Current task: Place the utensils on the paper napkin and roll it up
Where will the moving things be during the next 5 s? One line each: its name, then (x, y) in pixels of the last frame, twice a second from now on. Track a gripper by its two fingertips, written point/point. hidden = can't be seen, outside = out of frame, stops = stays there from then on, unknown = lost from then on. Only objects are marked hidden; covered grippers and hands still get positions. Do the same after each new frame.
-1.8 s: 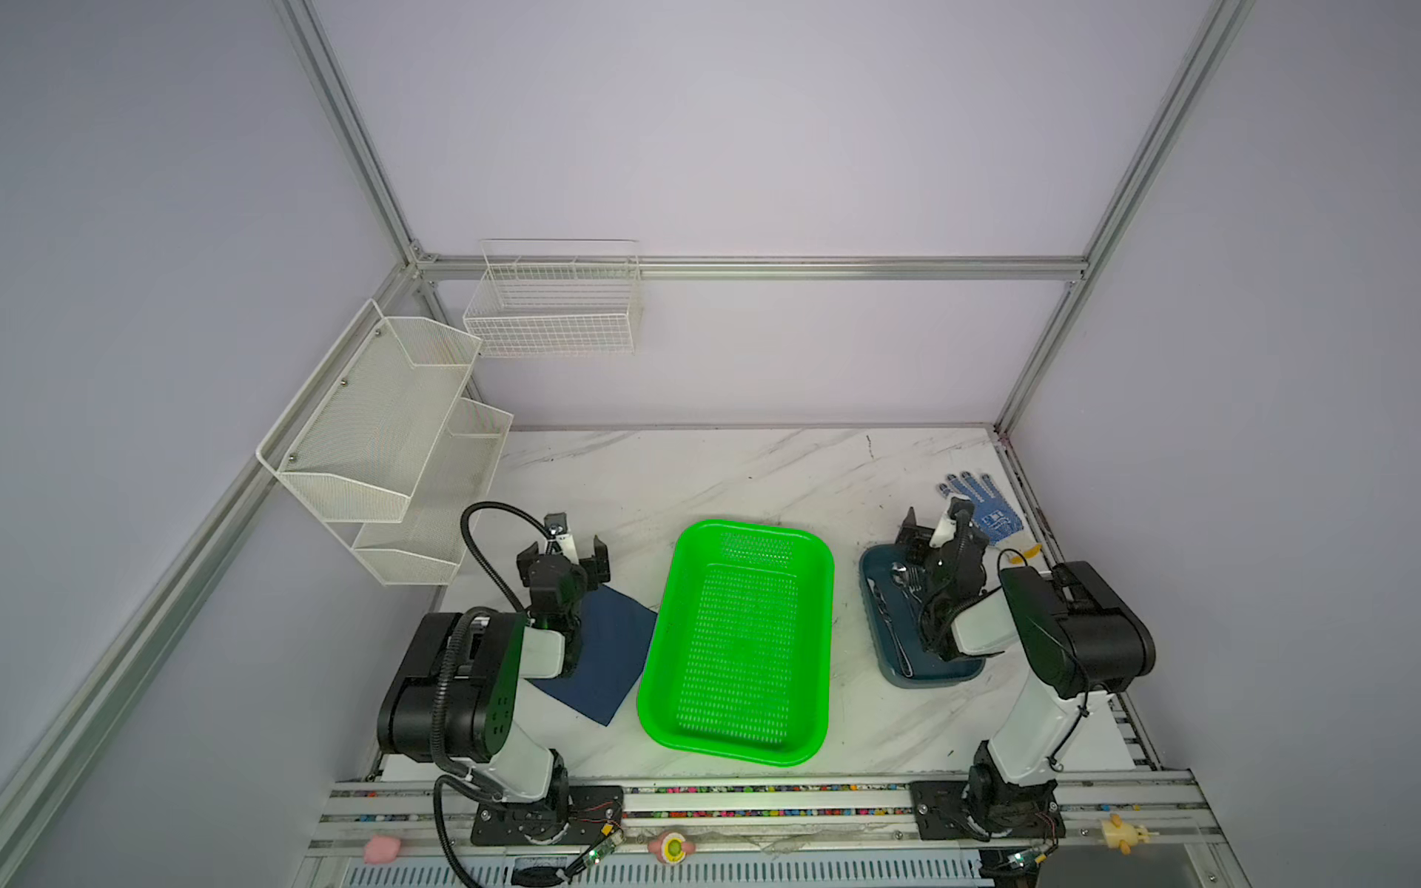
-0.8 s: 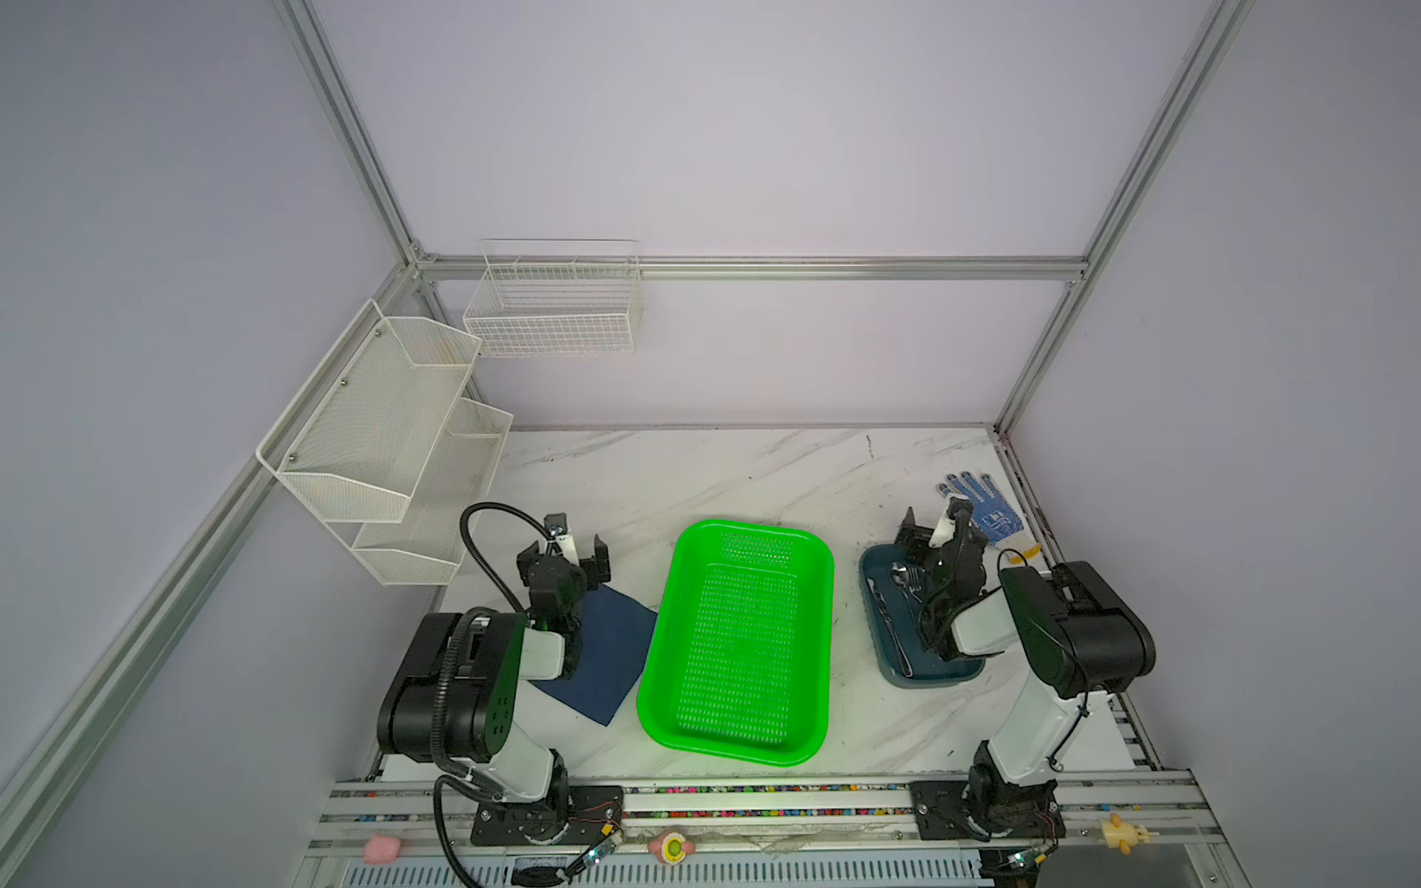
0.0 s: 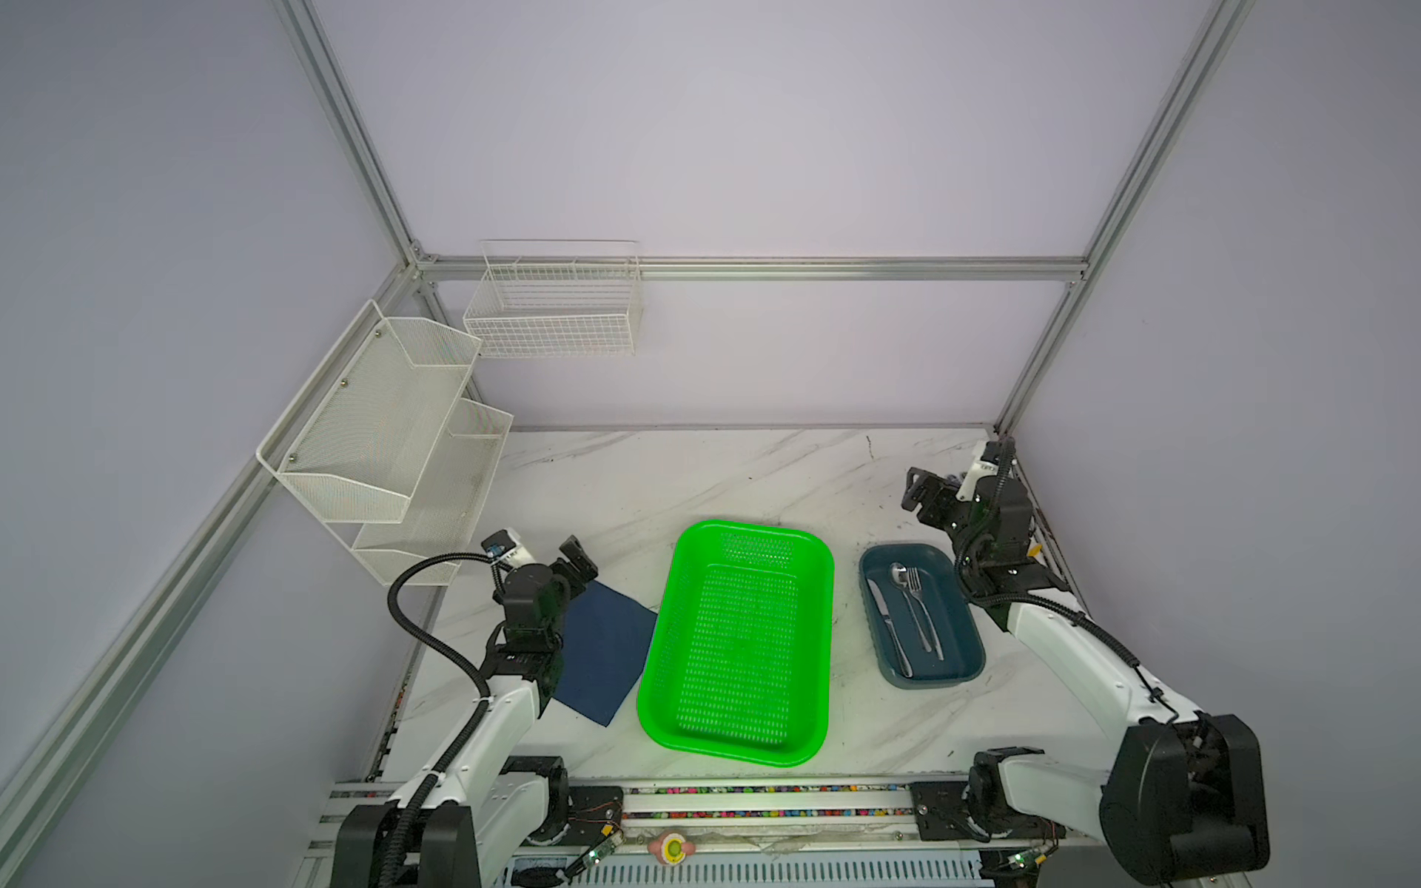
green plastic basket: (739, 639) (739, 639) (739, 639) (739, 596) (739, 547) (739, 507) (739, 504) (722, 499) (697, 490) (682, 484) (682, 484)
dark blue paper napkin: (604, 653) (604, 653) (604, 653) (604, 653) (604, 653) (604, 653) (604, 653) (604, 653) (614, 649) (644, 647) (695, 648)
robot's left gripper: (526, 568)/(574, 538) (591, 592)/(630, 567) (621, 612)/(662, 594) (607, 610)/(652, 591) (584, 608)/(634, 588) (596, 605)/(644, 586) (606, 612)/(653, 592) (608, 624)/(654, 602) (618, 639)/(664, 617) (650, 637)/(696, 621) (722, 636)/(768, 625)
robot's right gripper: (911, 469)/(958, 487) (877, 544)/(907, 562) (786, 602)/(813, 609) (738, 564)/(764, 570) (729, 508)/(749, 514) (709, 450)/(728, 459) (813, 456)/(841, 470) (777, 521)/(800, 534) (721, 506)/(743, 517) (776, 493)/(805, 507) (843, 537)/(875, 557)

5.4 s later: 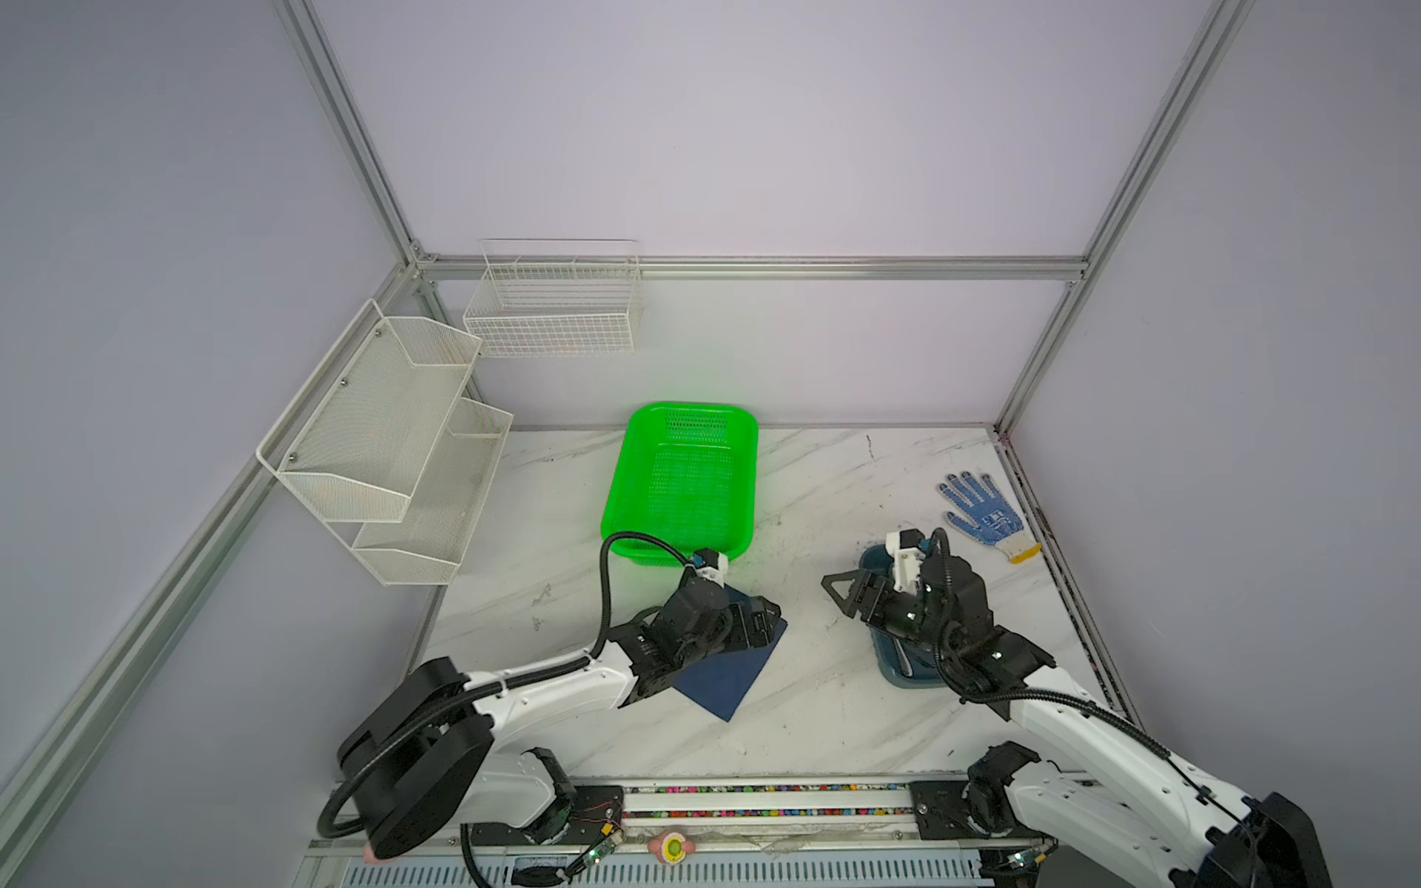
green plastic basket: (682, 484) (682, 484) (682, 484) (682, 484) (682, 484) (682, 484) (682, 484) (682, 484) (664, 481) (652, 480) (651, 480)
dark blue paper napkin: (719, 646) (710, 644) (716, 644) (754, 651) (766, 649) stops
robot's left gripper: (731, 619)/(778, 612) (648, 607)/(700, 600) (644, 619)/(697, 614) (687, 637)/(724, 638) (713, 626)/(739, 626) (701, 648)/(726, 646) (701, 642)/(732, 639) (666, 617)/(710, 617) (629, 612)/(684, 608) (637, 616)/(691, 614) (708, 647)/(744, 654)
robot's right gripper: (824, 581)/(848, 595) (741, 624)/(758, 628) (742, 630)/(756, 634) (794, 649)/(810, 652) (800, 644)/(817, 646) (802, 630)/(818, 631) (796, 626)/(817, 628) (749, 546)/(777, 553) (704, 522)/(730, 528) (668, 530)/(696, 531) (831, 494)/(865, 504)

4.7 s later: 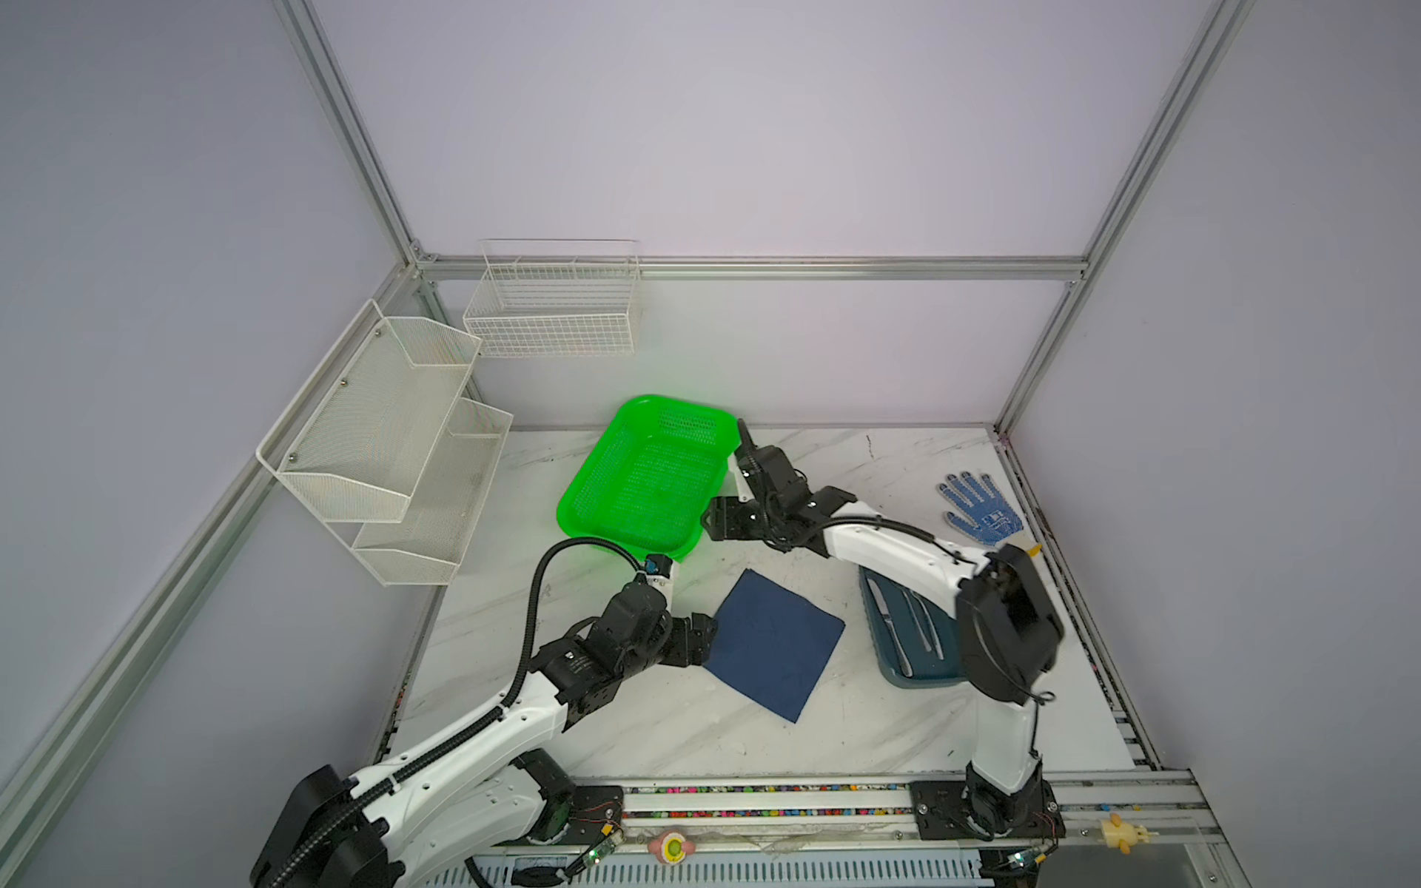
metal fork: (924, 610) (924, 610) (924, 610) (923, 611) (923, 612) (922, 612) (921, 613) (921, 613) (921, 609) (914, 593) (864, 587)
robot's left gripper: (672, 621)/(716, 625) (727, 650)/(762, 658) (721, 638)/(758, 646) (710, 604)/(752, 621) (703, 590)/(748, 607) (697, 582)/(743, 597) (698, 582)/(741, 597) (711, 595)/(752, 613) (724, 601)/(763, 620) (711, 597)/(752, 609) (710, 623)/(748, 630)
robot's right gripper: (702, 518)/(735, 518) (900, 526)/(933, 541) (908, 577)/(936, 588) (916, 597)/(935, 604) (915, 604)/(928, 609) (915, 604)/(923, 608) (913, 608)/(924, 613) (912, 609)/(923, 614) (917, 608)/(920, 610) (926, 558)/(929, 560) (854, 568)/(856, 568)

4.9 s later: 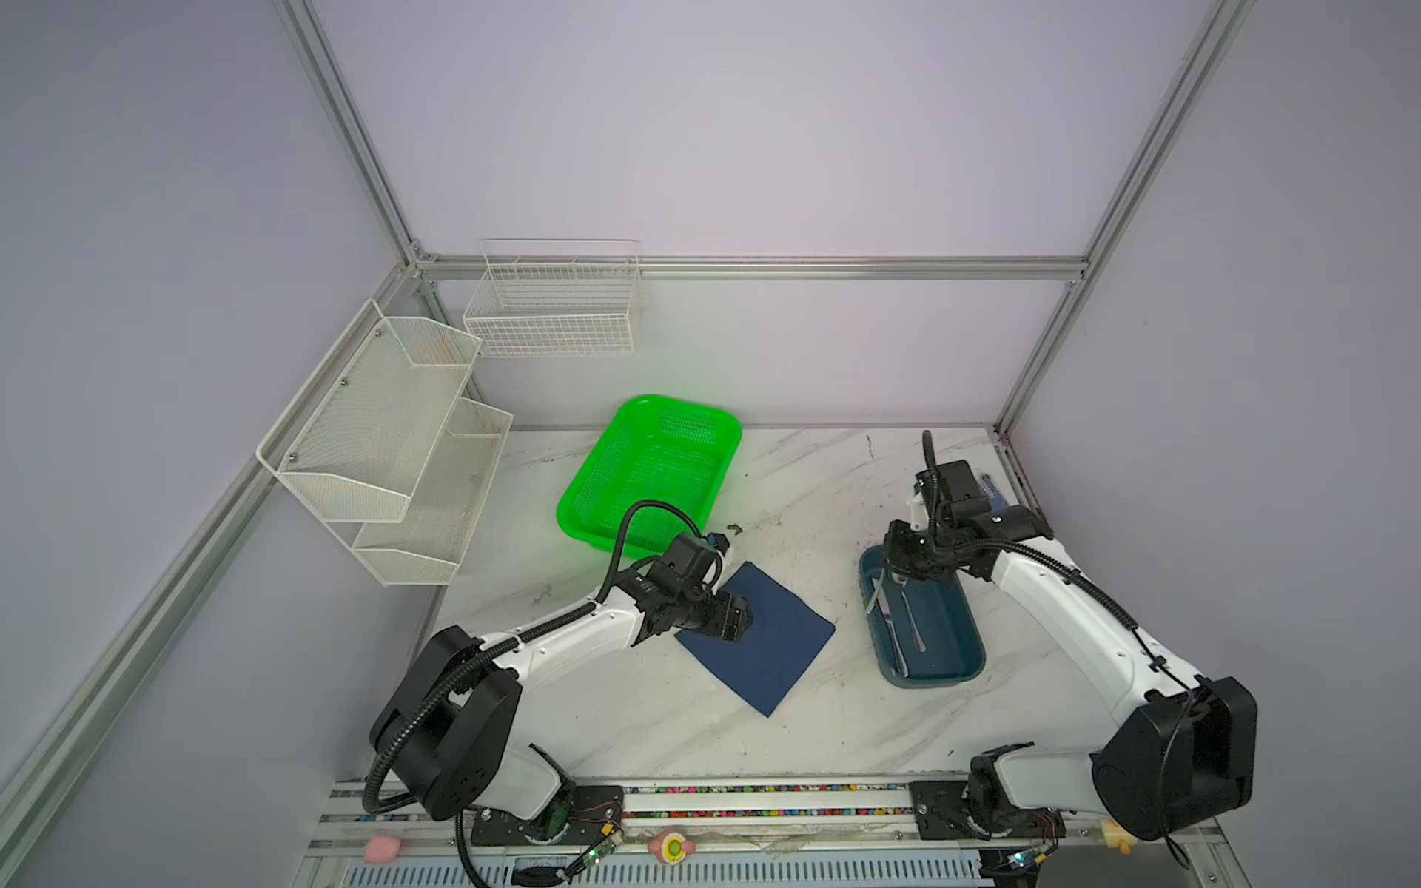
metal fork: (881, 582) (815, 601) (779, 612) (765, 622) (756, 629) (750, 632) stops
robot's left gripper: (712, 612)/(751, 620) (709, 642)/(743, 643) (722, 654)/(756, 650) (669, 619)/(708, 610) (617, 626)/(659, 615) (615, 629)/(659, 619) stops
robot's right gripper: (882, 560)/(884, 561) (800, 585)/(801, 585) (772, 596)/(774, 596) (757, 613)/(758, 613) (753, 620)/(759, 619) (740, 623)/(744, 622) (733, 628)/(739, 626) (736, 625)/(738, 624) (727, 611)/(739, 608) stops

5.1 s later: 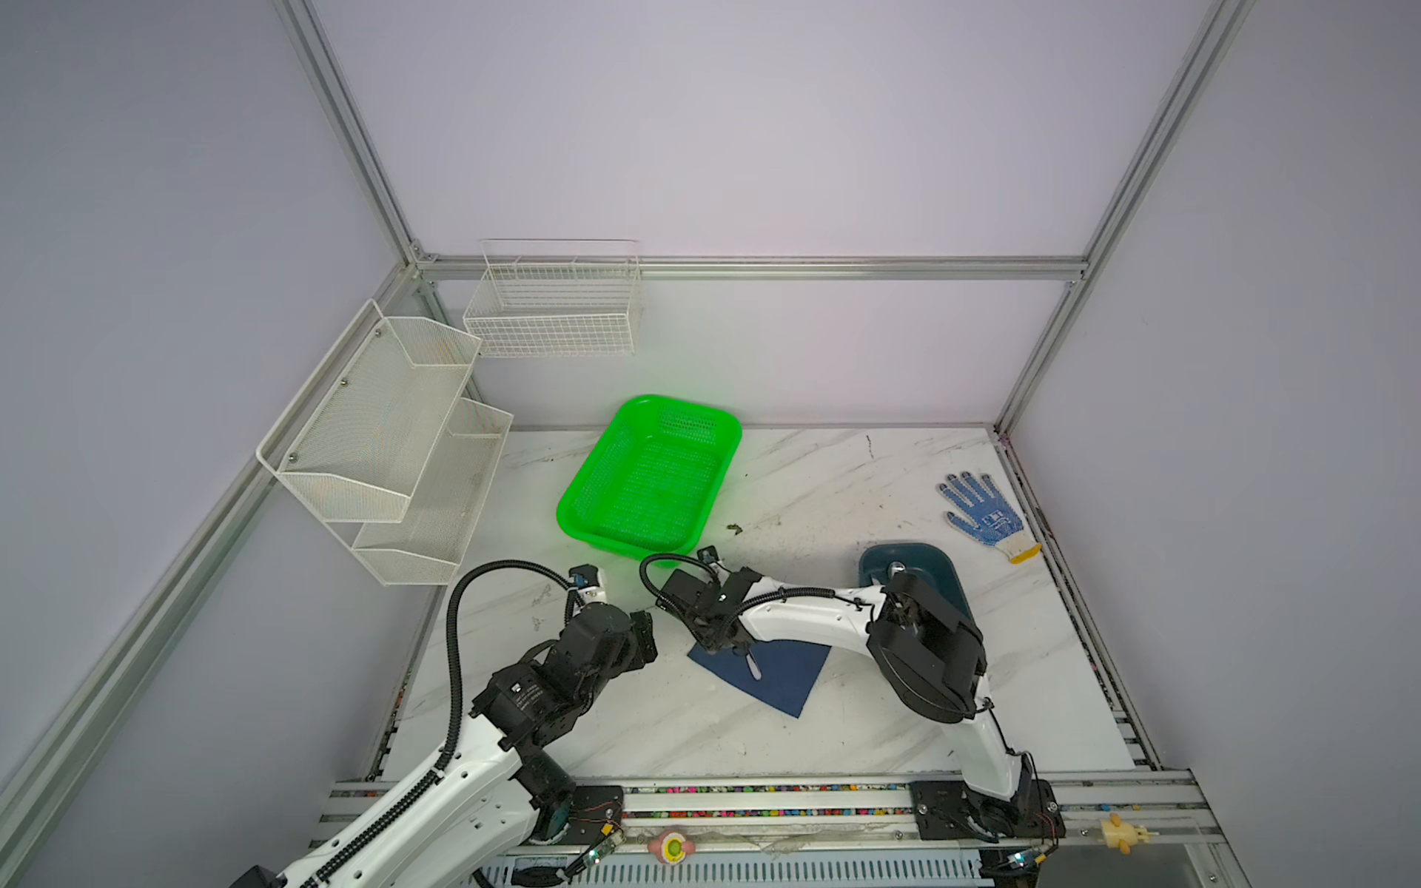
robot's left gripper: (604, 628)/(650, 618) (604, 628)/(650, 619) (605, 630)/(651, 621) (607, 632)/(653, 623) (613, 632)/(659, 623) (615, 630)/(661, 622) (616, 630)/(661, 621) (615, 630)/(661, 621) (648, 617)/(685, 616) (696, 633)/(716, 634) (691, 631)/(709, 630)

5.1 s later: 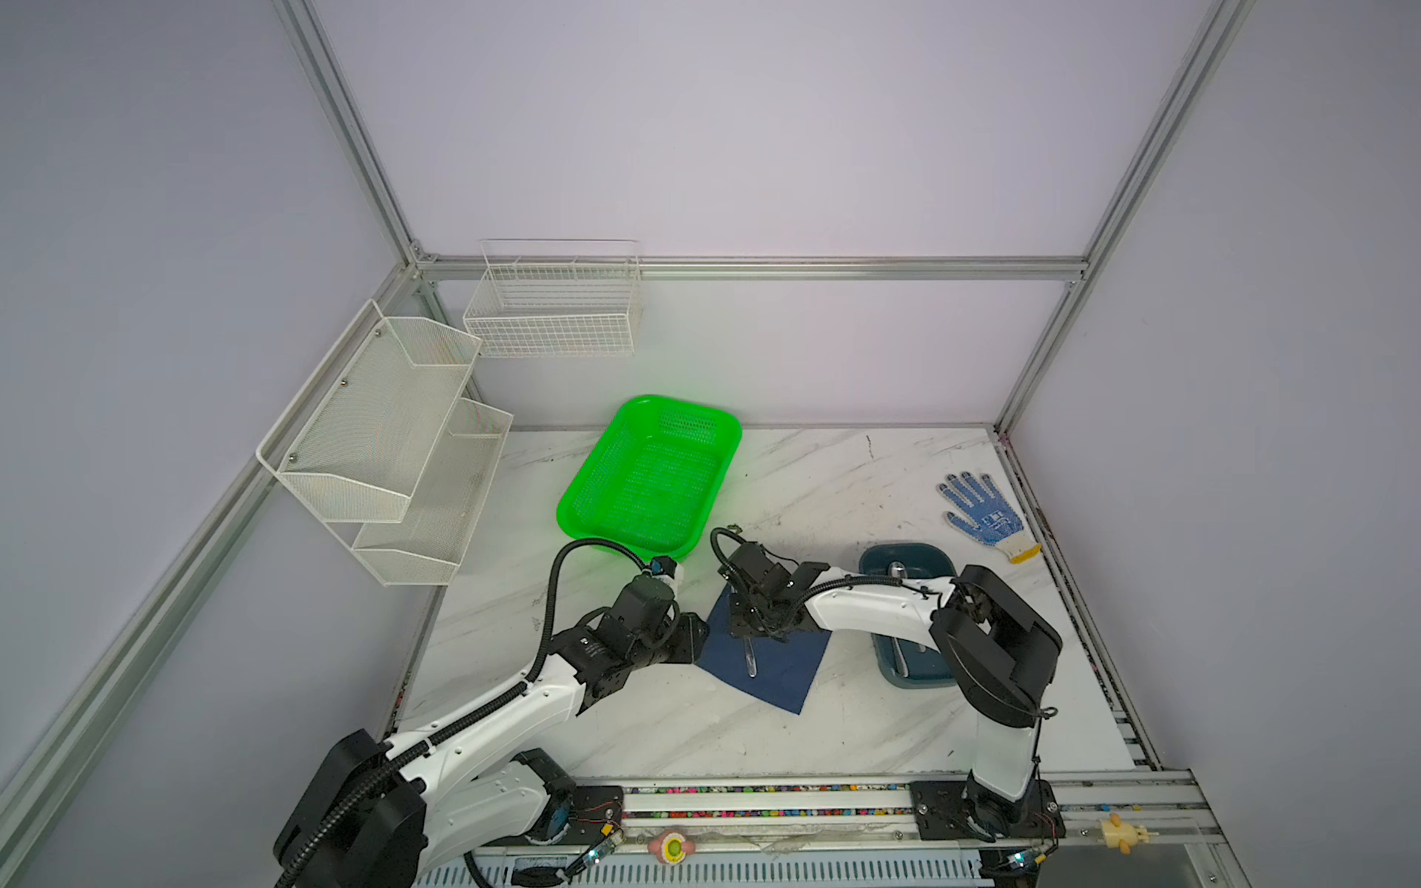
robot's left gripper: (690, 630)/(708, 630) (685, 628)/(704, 628) (681, 631)/(700, 630) (680, 630)/(699, 629) (699, 649)/(716, 649) (704, 640)/(720, 640) (703, 636)/(720, 636) (726, 613)/(760, 614) (763, 613)/(800, 618) stops
robot's right gripper: (739, 620)/(744, 620) (734, 619)/(739, 618) (737, 624)/(742, 623) (734, 625)/(745, 623) (783, 596)/(790, 597) (792, 625)/(799, 626) (803, 630)/(814, 633) (901, 562)/(914, 566) (897, 594)/(911, 598) stops

